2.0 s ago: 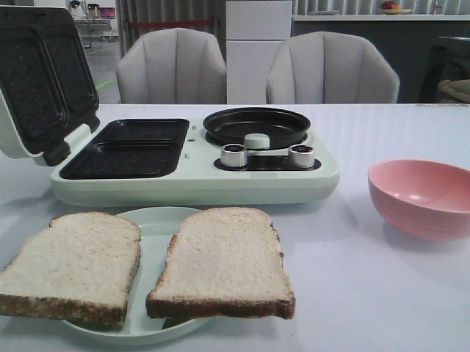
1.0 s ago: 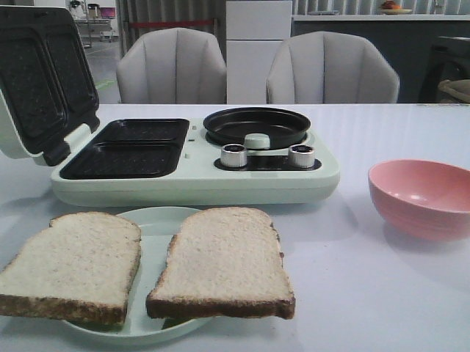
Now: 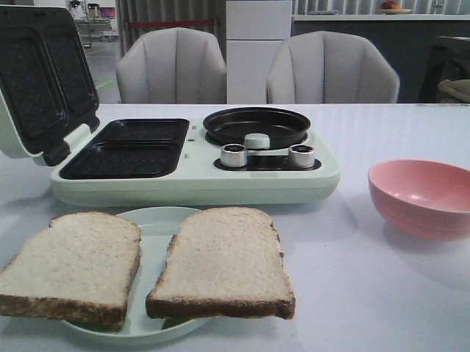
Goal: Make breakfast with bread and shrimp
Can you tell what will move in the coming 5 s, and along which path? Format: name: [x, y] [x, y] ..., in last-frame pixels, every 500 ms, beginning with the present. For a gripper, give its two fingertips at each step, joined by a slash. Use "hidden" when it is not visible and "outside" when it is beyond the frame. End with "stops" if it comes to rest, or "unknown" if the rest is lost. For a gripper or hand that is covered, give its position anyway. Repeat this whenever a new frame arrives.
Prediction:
bread slice: [72, 268] [72, 268] [72, 268] [72, 268] [72, 268] [73, 268] [75, 261] [88, 166] [140, 21] [159, 69] [158, 90]
robot's left gripper: outside outside outside outside [18, 263]/[3, 344] [37, 254]/[29, 323] [33, 274]/[30, 296] [19, 108]/[23, 133] outside [121, 43]/[125, 56] [132, 78]/[136, 88]

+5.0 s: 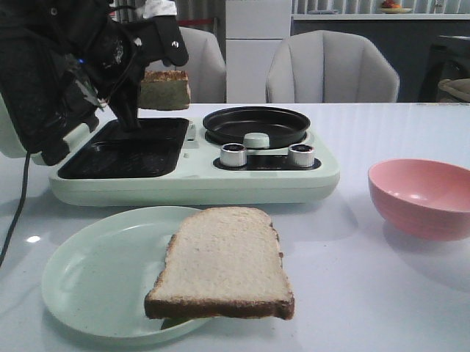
bread slice: [158, 90] [153, 121] [151, 124] stops
pale green plate: [147, 274] [147, 274] [147, 274] [147, 274] [147, 274] [147, 274] [147, 274] [147, 274] [147, 274] [143, 262] [148, 278]
robot's left gripper: [132, 77]/[136, 87] [131, 96]/[139, 119] [112, 73]/[123, 108] outside/[111, 22] outside/[1, 99] outside stops
robot's right gripper: outside outside outside outside outside outside [310, 219]/[373, 247] [265, 247]/[322, 268] [238, 258]/[292, 277] [248, 267]/[273, 276] [244, 226]/[267, 236]

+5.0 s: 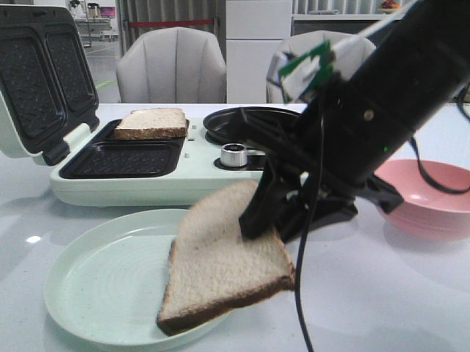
bread slice: [225, 257] [216, 160] [146, 69] [111, 89] [112, 143] [112, 147] stops
robot's right gripper: [244, 227]/[267, 236] [229, 121]/[251, 134] [166, 42]/[186, 56] [128, 69]/[144, 81] [121, 116]/[156, 136] [160, 52]/[202, 60] [298, 54]/[348, 51] outside outside stops

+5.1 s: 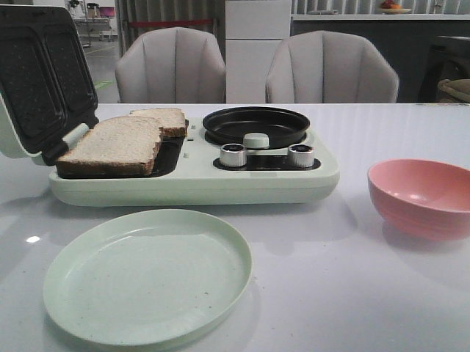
sandwich maker lid: [42, 82] [42, 82] [42, 82] [67, 95] [98, 112] [123, 125] stops
pink bowl: [425, 199] [425, 199] [425, 199] [425, 199] [425, 199] [425, 199] [425, 199] [425, 199] [422, 187] [407, 141] [393, 94]
robot's left gripper: outside outside outside [52, 52]/[60, 48] [135, 6]/[143, 2] outside [79, 10]/[86, 8] [78, 13]/[84, 11] [78, 14]/[84, 12] [78, 13]/[85, 12] [76, 18]/[83, 17]
robot's right gripper: outside outside outside outside outside outside outside outside outside outside [446, 103]/[463, 103]

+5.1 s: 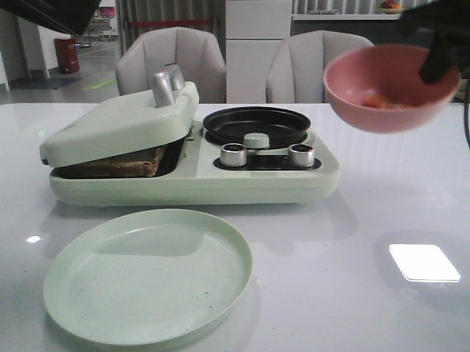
pink bowl: [391, 88] [300, 47] [272, 59] [271, 42] [271, 24] [270, 6] [273, 11] [277, 6] [271, 2] [286, 1] [357, 25]
shrimp: [382, 103] [292, 73] [270, 90] [269, 72] [269, 54] [269, 36] [272, 42] [276, 35] [259, 36] [215, 123] [215, 123]
robot's right gripper: [426, 76]/[442, 75] [329, 21]/[342, 14] [286, 18]/[294, 5] outside outside outside outside outside outside outside outside

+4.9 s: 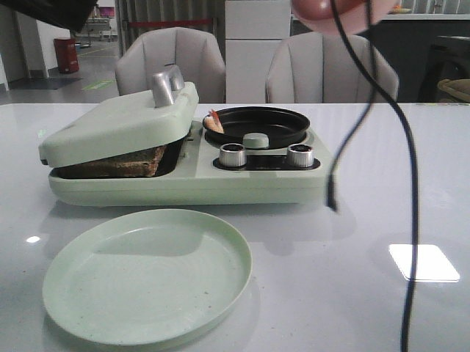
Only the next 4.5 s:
pink bowl: [342, 4] [442, 139] [442, 195] [439, 206] [439, 209] stops
robot's left gripper: [74, 15]/[81, 15] [72, 21]/[78, 21] [73, 23]/[79, 23] [73, 23]/[79, 23] [73, 23]/[79, 23] [73, 23]/[79, 23] [30, 41]/[38, 41] [29, 41]/[38, 41] outside outside
robot's right gripper: outside outside outside outside [454, 85]/outside outside outside outside stops

